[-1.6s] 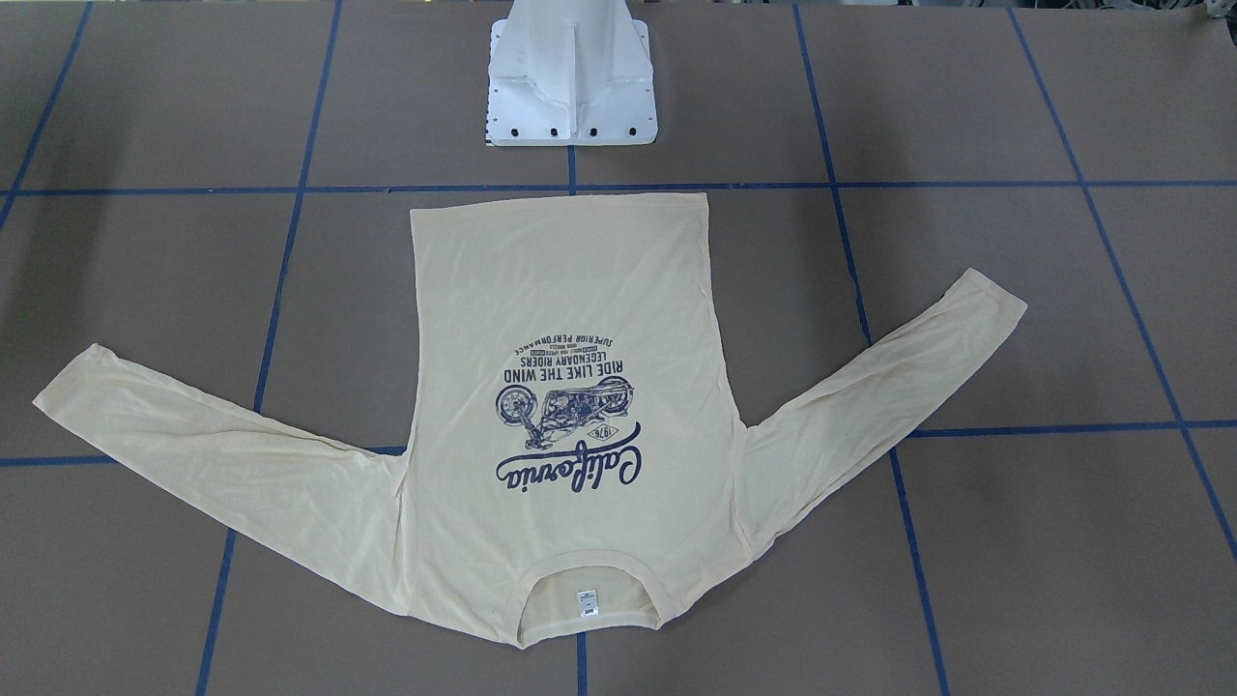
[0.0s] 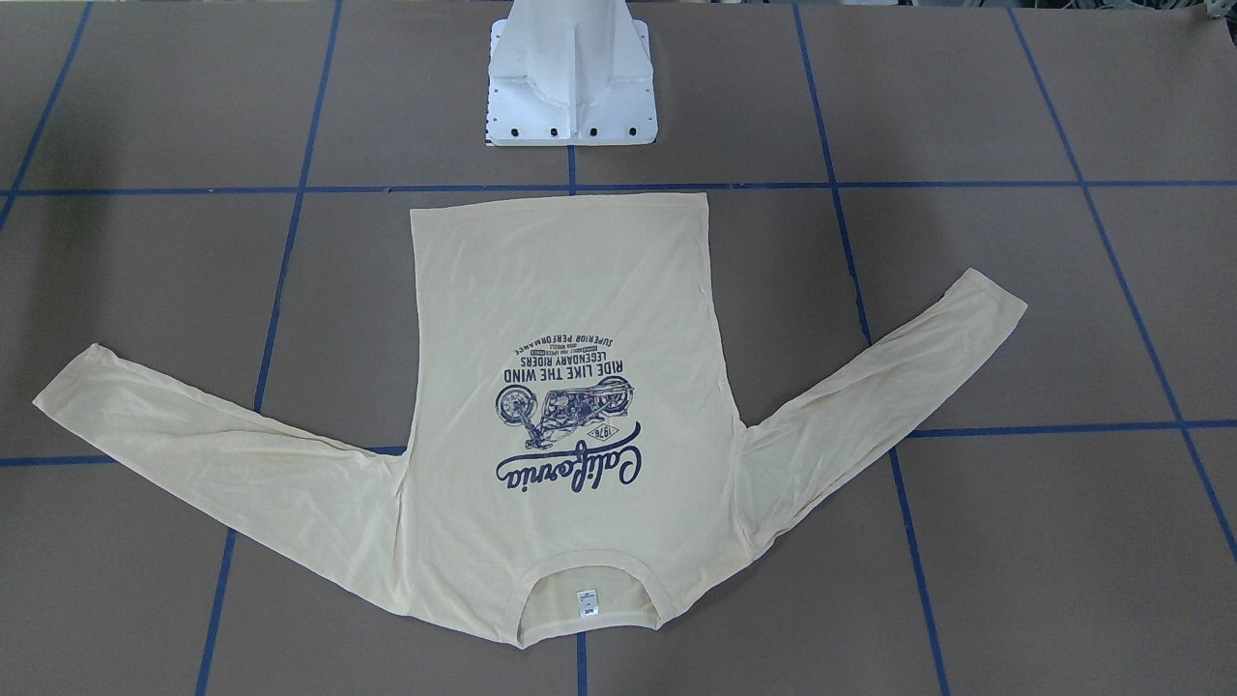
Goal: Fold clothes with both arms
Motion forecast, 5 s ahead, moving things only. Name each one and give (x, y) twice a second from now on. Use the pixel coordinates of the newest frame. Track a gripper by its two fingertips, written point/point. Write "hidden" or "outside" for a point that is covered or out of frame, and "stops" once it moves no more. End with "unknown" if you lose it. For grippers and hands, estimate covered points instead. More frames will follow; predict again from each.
robot's right gripper: outside outside (13, 347)/outside (58, 381)/outside (82, 388)/(24, 400) (77, 395)/(33, 404) (68, 397)/(37, 403) (67, 394)/(28, 401) (56, 399)/(36, 403) (51, 402)/(51, 402) (62, 404)/(62, 404)

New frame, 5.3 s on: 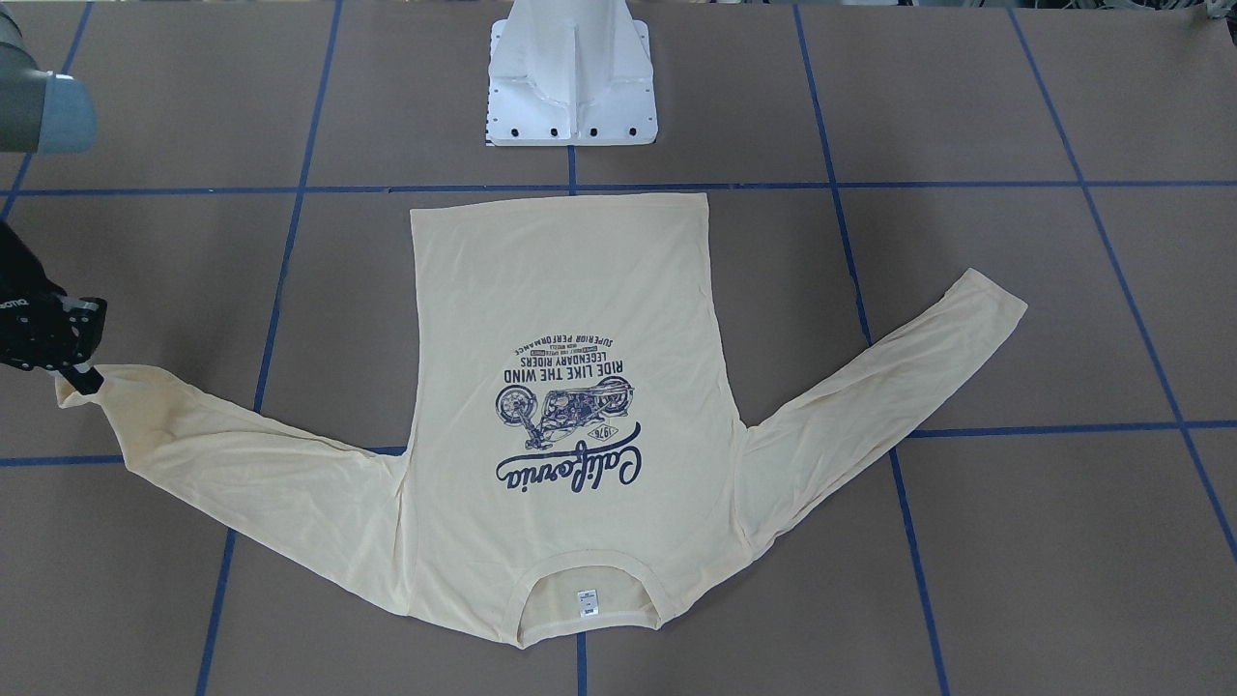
cream long-sleeve printed shirt: (562, 427) (582, 426) (601, 424) (610, 422) stops
robot's left gripper: outside outside outside outside outside outside outside outside/(1199, 286) (1157, 313)/(1079, 290) (1078, 300)/(1013, 288) (1069, 309)/(1012, 302)
robot's right gripper: (99, 390)/(99, 390) (343, 393)/(343, 393) (587, 454)/(587, 454) (753, 431)/(753, 431) (796, 404)/(796, 404) (808, 410)/(772, 411) (779, 410)/(678, 405) (542, 384)/(435, 393) (217, 329)/(105, 353) (48, 307)/outside (33, 302)/outside

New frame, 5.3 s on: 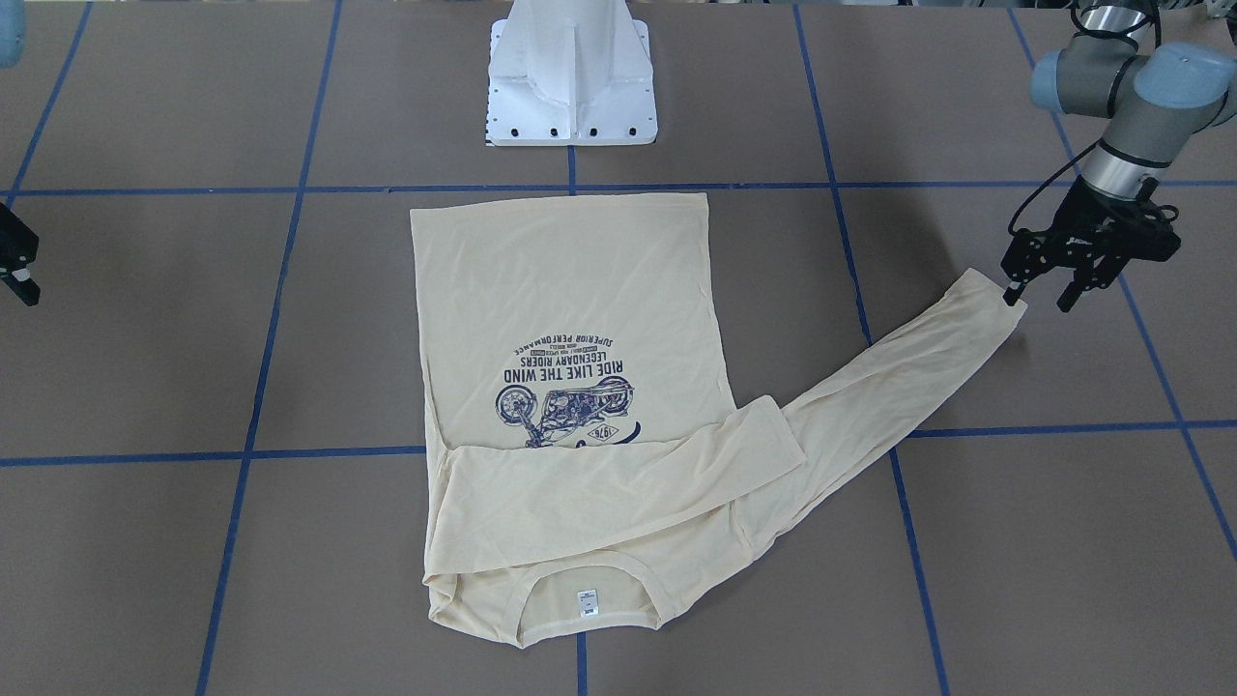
cream long-sleeve printed shirt: (617, 418) (617, 418) (617, 418) (617, 418) (617, 418) (616, 418) (615, 418) (604, 419) (594, 420) stops
robot's left gripper: (1060, 310)/(1008, 304) (1034, 313)/(995, 307) (1028, 313)/(994, 308) (1031, 313)/(997, 309) (1028, 314)/(1004, 310) (1009, 301)/(1008, 301) (1004, 287)/(1004, 287) (928, 296)/(928, 296) (760, 369)/(760, 369) (543, 463)/(542, 463) (463, 480)/(462, 480)

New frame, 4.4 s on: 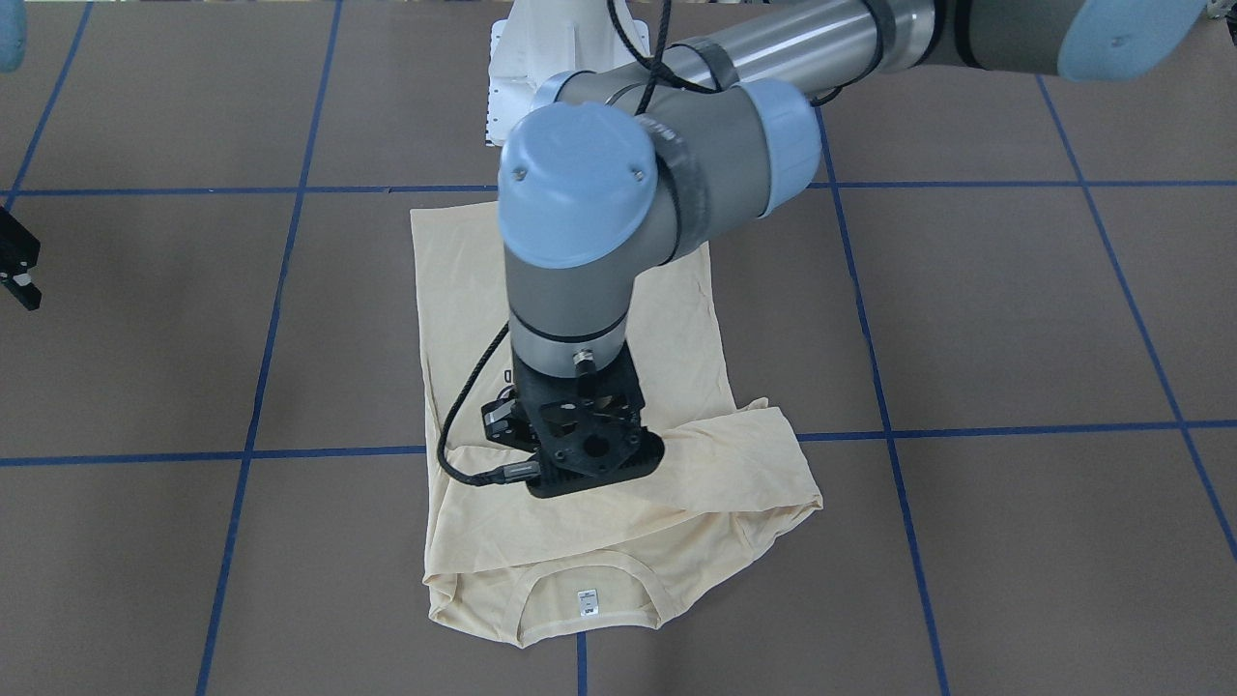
robot's left gripper: (566, 453)/(565, 453) (470, 476)/(469, 477) (445, 483)/(418, 494) (484, 435)/(398, 450) (655, 335)/(579, 330) (788, 255)/(720, 245) (797, 215)/(736, 209) (759, 208)/(705, 206) (729, 209)/(691, 207) (716, 201)/(685, 199) (711, 199)/(685, 198)
robot's right gripper: (32, 305)/outside (32, 306)/outside (33, 307)/outside (89, 307)/outside (297, 284)/(214, 303) (426, 219)/(353, 230) (440, 192)/(370, 199) stops

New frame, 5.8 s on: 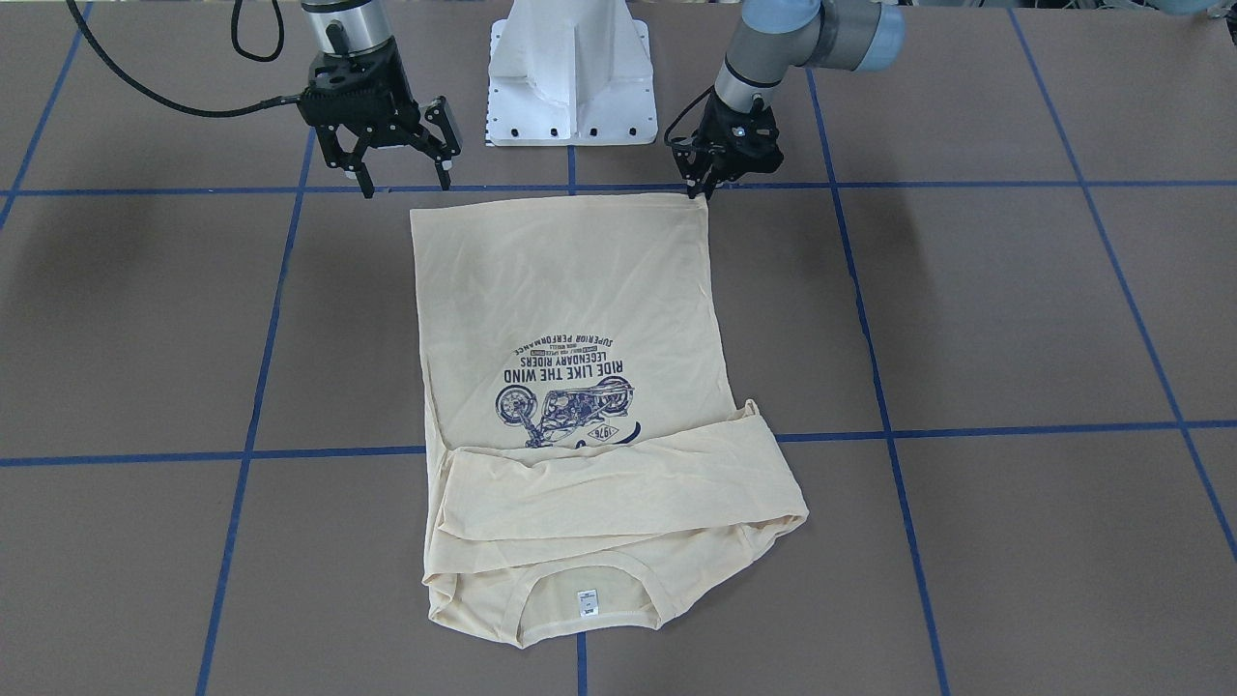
cream long-sleeve printed shirt: (584, 420) (584, 420) (584, 418) (584, 418) (584, 418) (584, 418) (584, 418) (584, 418) (584, 418) (583, 390) (582, 352)
robot's left gripper: (704, 197)/(688, 196) (694, 194)/(694, 194) (692, 189)/(691, 189) (688, 183)/(687, 183) (687, 182)/(687, 182) (688, 182)/(688, 182) (689, 183)/(689, 183) (690, 183)/(690, 183) (690, 183)/(689, 183) (687, 177)/(687, 177) (679, 88)/(678, 88)
robot's right gripper: (445, 189)/(374, 196) (446, 188)/(376, 196) (447, 191)/(377, 198) (460, 209)/(394, 213) (452, 235)/(408, 238) (439, 234)/(399, 236) (440, 224)/(411, 225) (431, 224)/(405, 225) (427, 224)/(410, 225) (427, 214)/(426, 214) (436, 123)/(434, 123)

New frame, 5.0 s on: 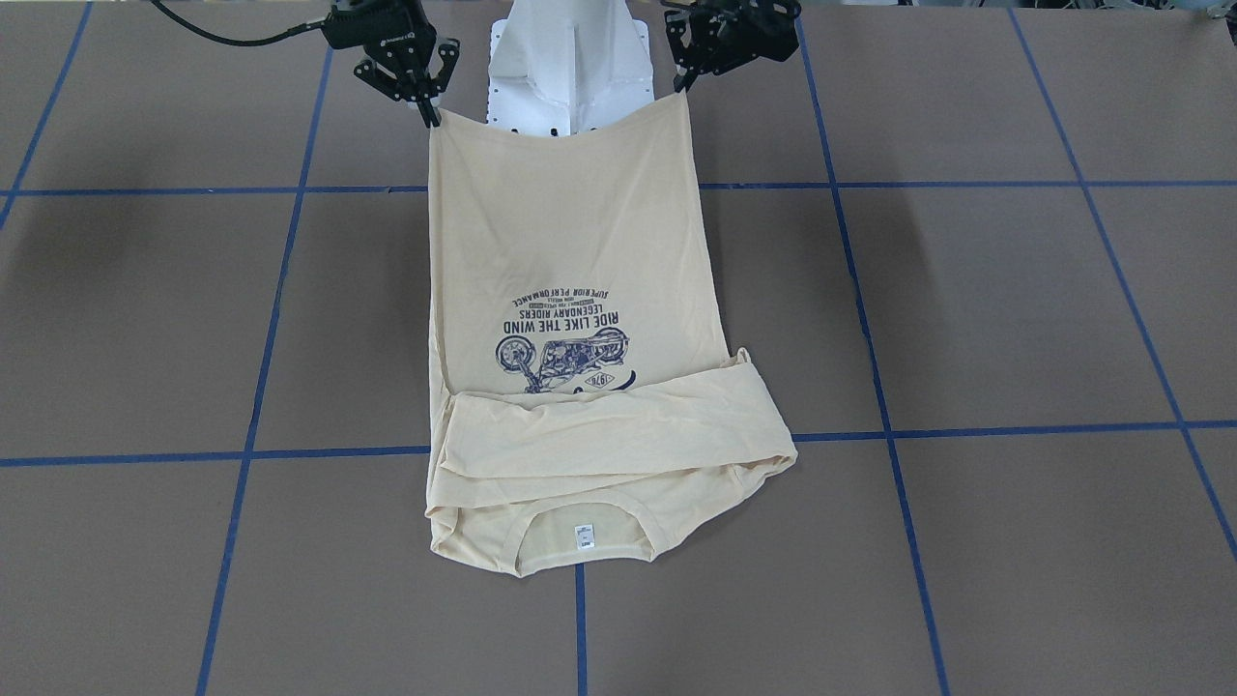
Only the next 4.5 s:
cream long-sleeve printed shirt: (582, 354) (575, 284) (572, 244) (577, 280) (582, 315) stops
robot's left gripper: (678, 91)/(678, 91) outside (693, 78)/(692, 78) (718, 173)/(717, 173) (735, 220)/(735, 220) (738, 288)/(738, 288) (743, 338)/(742, 338) (764, 315)/(719, 314) (771, 263)/(708, 259) (734, 236)/(678, 234)
robot's right gripper: (436, 126)/(434, 127) (415, 10)/(413, 10) (432, 93)/(430, 94) (438, 193)/(436, 193) (447, 267)/(445, 267) (437, 312)/(434, 312) (446, 359)/(443, 359) (459, 371)/(412, 372) (460, 359)/(385, 364) (459, 356)/(384, 362)

